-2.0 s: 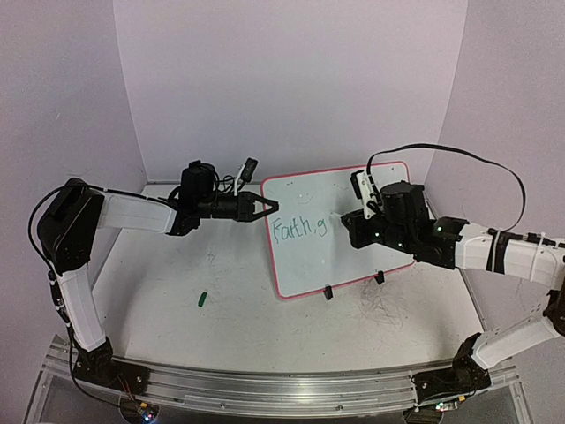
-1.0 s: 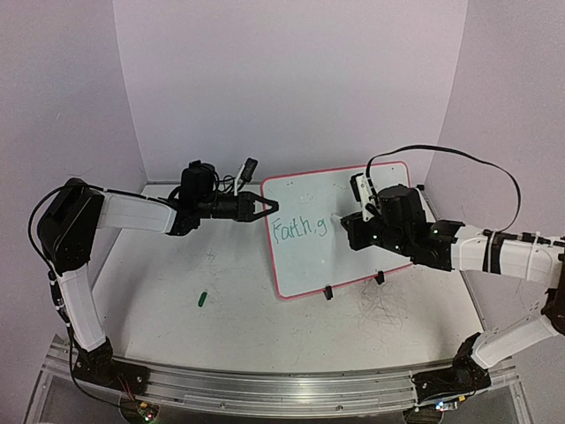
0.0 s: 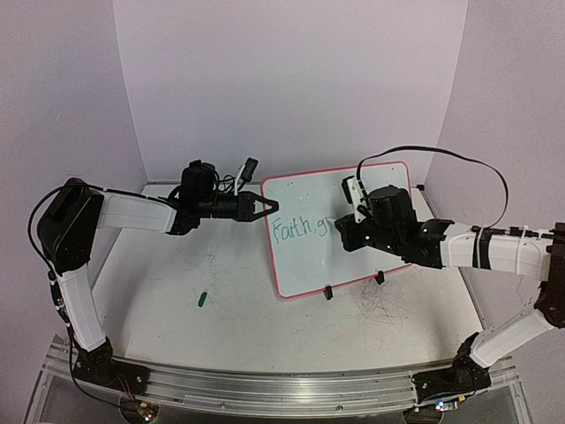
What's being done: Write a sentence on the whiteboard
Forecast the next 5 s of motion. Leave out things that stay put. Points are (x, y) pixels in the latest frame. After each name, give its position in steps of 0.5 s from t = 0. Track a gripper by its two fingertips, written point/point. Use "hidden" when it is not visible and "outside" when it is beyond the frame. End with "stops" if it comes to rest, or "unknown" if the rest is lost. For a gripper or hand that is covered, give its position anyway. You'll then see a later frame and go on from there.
white marker pen: (336, 222) (336, 224) (337, 225) (339, 219) (342, 226) (342, 224) (342, 215) (344, 213) (343, 215) (343, 218) (343, 224)
right gripper: (335, 224)/(336, 220) (335, 227)/(336, 222) (335, 228)/(337, 223) (337, 221)/(339, 217) (340, 229)/(342, 224) (340, 226)/(342, 222) (340, 218)/(342, 214) (342, 215)/(344, 211) (341, 218)/(343, 213) (341, 220)/(343, 216) (342, 227)/(343, 222)

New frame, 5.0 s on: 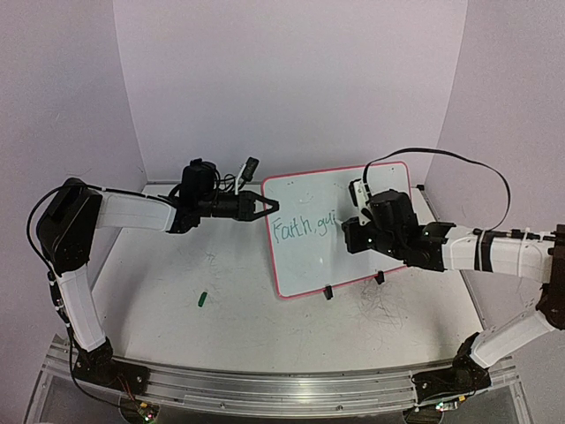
white marker pen: (343, 224) (350, 218) (351, 222) (349, 223) (350, 223) (348, 221) (346, 222) (350, 221) (349, 208) (352, 225) (356, 223)
right gripper: (342, 227)/(343, 223) (348, 221)/(350, 216) (349, 225)/(351, 220) (347, 226)/(349, 222) (349, 226)/(350, 222) (346, 223)/(348, 219) (344, 224)/(346, 220) (348, 223)/(350, 219) (347, 211)/(349, 207) (350, 228)/(352, 223) (354, 225)/(356, 221)

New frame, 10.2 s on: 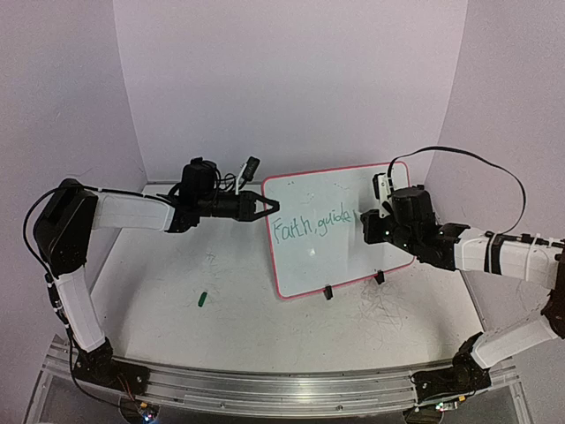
white marker pen: (362, 216) (360, 216) (362, 222) (363, 226) (364, 221) (370, 217) stops
right gripper: (360, 218)/(362, 214) (359, 219)/(360, 215) (360, 224)/(362, 220) (362, 228)/(363, 224) (363, 224)/(364, 219) (368, 219)/(370, 215) stops

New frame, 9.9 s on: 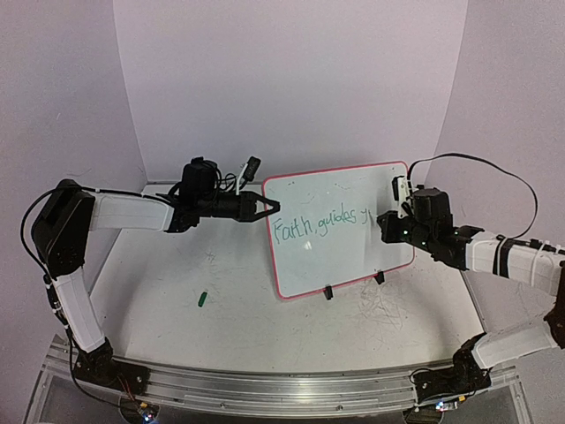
white marker pen: (378, 217) (380, 214) (380, 212) (380, 216) (382, 218) (385, 215) (384, 216) (384, 214) (384, 211) (387, 220) (388, 209)
right gripper: (376, 220)/(378, 216) (378, 217)/(380, 212) (378, 215)/(380, 210) (378, 219)/(380, 214) (380, 221)/(382, 217) (383, 218)/(385, 213) (382, 219)/(384, 214) (382, 217)/(384, 212) (382, 214)/(384, 209) (385, 223)/(387, 218) (386, 212)/(388, 208)

